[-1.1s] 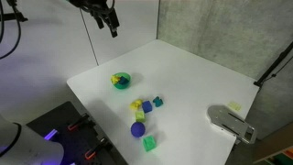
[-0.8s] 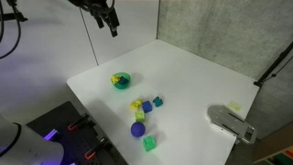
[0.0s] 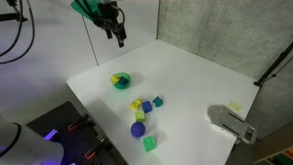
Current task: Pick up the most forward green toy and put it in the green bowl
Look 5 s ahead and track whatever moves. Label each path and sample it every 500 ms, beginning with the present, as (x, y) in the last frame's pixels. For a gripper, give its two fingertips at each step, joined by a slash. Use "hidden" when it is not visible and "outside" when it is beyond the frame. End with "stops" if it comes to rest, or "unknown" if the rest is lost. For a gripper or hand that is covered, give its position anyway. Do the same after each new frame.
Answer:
teal toy animal: (158, 102) (158, 102) (158, 102) (158, 102) (158, 102) (158, 102) (158, 102) (158, 102) (159, 98) (155, 84) (141, 71)
gripper: (121, 48)/(111, 40) (138, 66)/(130, 57) (152, 78)/(144, 69) (159, 87)/(153, 78) (160, 97)/(154, 89) (160, 102)/(155, 94) (163, 105)/(158, 96) (162, 105)/(159, 98) (162, 101)/(161, 98) (159, 84)/(158, 82) (143, 71)/(142, 69)

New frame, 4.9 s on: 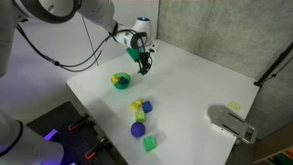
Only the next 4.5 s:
teal toy animal: (142, 71) (131, 69) (125, 71) (123, 74) stops
gripper: (146, 71)/(144, 70) (133, 69)/(132, 67) (128, 71)/(127, 69) (126, 74)/(125, 73) (127, 75)/(123, 71) (128, 75)/(122, 69) (130, 68)/(124, 63) (135, 63)/(128, 58) (132, 65)/(125, 59) (126, 61)/(118, 54)

